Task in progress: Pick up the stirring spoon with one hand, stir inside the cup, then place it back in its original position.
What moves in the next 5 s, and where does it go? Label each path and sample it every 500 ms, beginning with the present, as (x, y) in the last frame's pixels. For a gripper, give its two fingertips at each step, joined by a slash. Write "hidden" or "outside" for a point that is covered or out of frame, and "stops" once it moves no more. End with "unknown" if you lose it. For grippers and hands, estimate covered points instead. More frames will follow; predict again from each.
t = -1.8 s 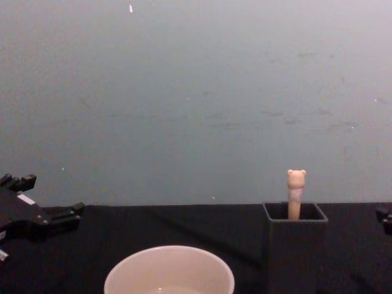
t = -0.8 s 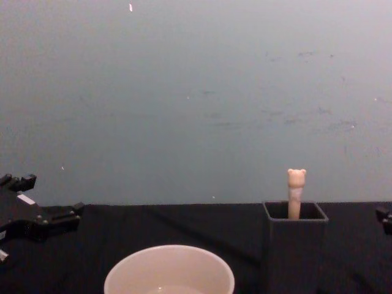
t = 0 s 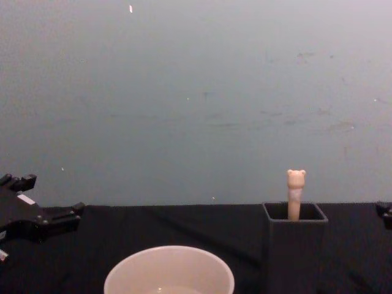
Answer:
robot's right gripper: (383, 209)/outside (385, 162)/outside (343, 149)/(383, 135) (304, 185)/(343, 167) (282, 193)/(321, 175) (277, 188)/(317, 172) (276, 191)/(315, 176) (275, 191)/(314, 178) (275, 191)/(314, 178) (281, 188)/(306, 179) (291, 185)/(300, 182)

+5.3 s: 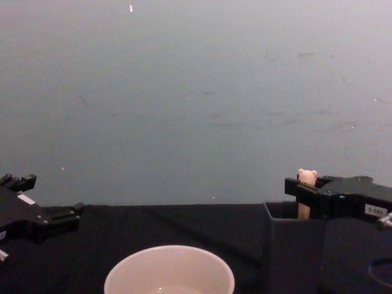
metal spoon with bear-shaped handle: (301, 235) (301, 235) (304, 228) (307, 211) (308, 192) (299, 172) (276, 159) (254, 145) (233, 170) (212, 204) (192, 238)
robot's right gripper: (291, 185)/(300, 182) (292, 185)/(300, 182) (294, 175)/(303, 172) (299, 156)/(308, 154) (304, 136)/(312, 134) (304, 102)/(313, 101) (296, 65)/(305, 65) (253, 72)/(263, 71) (215, 118)/(224, 115) (191, 153)/(201, 149) (174, 178)/(183, 172)

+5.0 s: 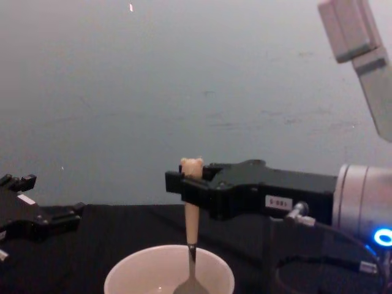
metal spoon with bear-shaped handle: (192, 238) (176, 250) (161, 263) (173, 256) (185, 249) (186, 246) (169, 248) (152, 251) (159, 250) (173, 248) (176, 249)
robot's right gripper: (174, 178)/(183, 172) (156, 194)/(166, 188) (140, 209)/(150, 202) (135, 209)/(145, 203) (155, 192)/(164, 187) (178, 195)/(188, 190) (160, 201)/(170, 195) (130, 200)/(140, 194) (128, 193)/(138, 188) (158, 190)/(168, 185) (173, 200)/(182, 194)

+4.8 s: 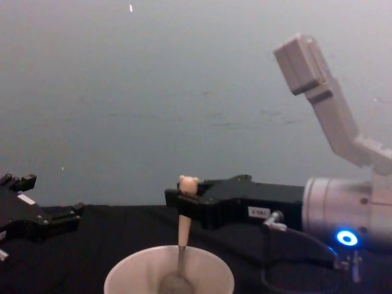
metal spoon with bear-shaped handle: (182, 247) (168, 252) (154, 257) (162, 257) (185, 255) (182, 265) (161, 266) (167, 246) (179, 219) (194, 176) (216, 149)
robot's right gripper: (171, 196)/(180, 191) (167, 194)/(177, 188) (140, 207)/(150, 200) (141, 201)/(150, 195) (174, 200)/(183, 194) (173, 210)/(182, 203) (144, 218)/(154, 210) (154, 192)/(163, 186) (169, 169)/(179, 164) (188, 124)/(197, 122) (213, 94)/(222, 94)

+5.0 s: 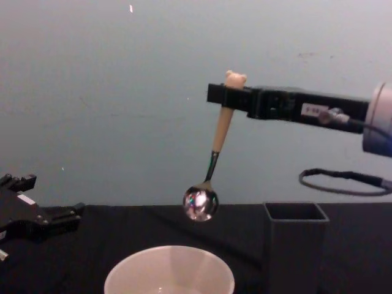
metal spoon with bear-shaped handle: (216, 149) (242, 129) (268, 124) (294, 124) (309, 134) (312, 156) (306, 184) (300, 209) (298, 224) (296, 235) (296, 235)
robot's right gripper: (213, 94)/(222, 94) (243, 69)/(252, 70) (272, 64)/(279, 66) (297, 61)/(305, 63) (314, 72)/(322, 73) (312, 95)/(319, 96) (300, 123)/(308, 122) (290, 156)/(298, 154) (287, 176)/(295, 173) (284, 187)/(292, 184) (285, 188)/(292, 185)

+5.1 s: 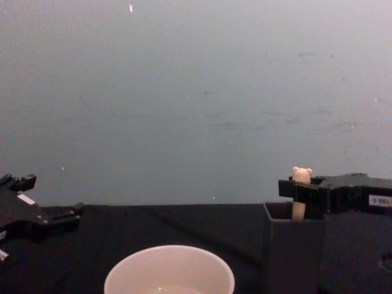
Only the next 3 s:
robot's right gripper: (285, 187)/(292, 185) (277, 189)/(296, 182) (272, 188)/(306, 176) (304, 133)/(345, 130) (352, 157)/outside (356, 224)/outside (356, 225)/outside

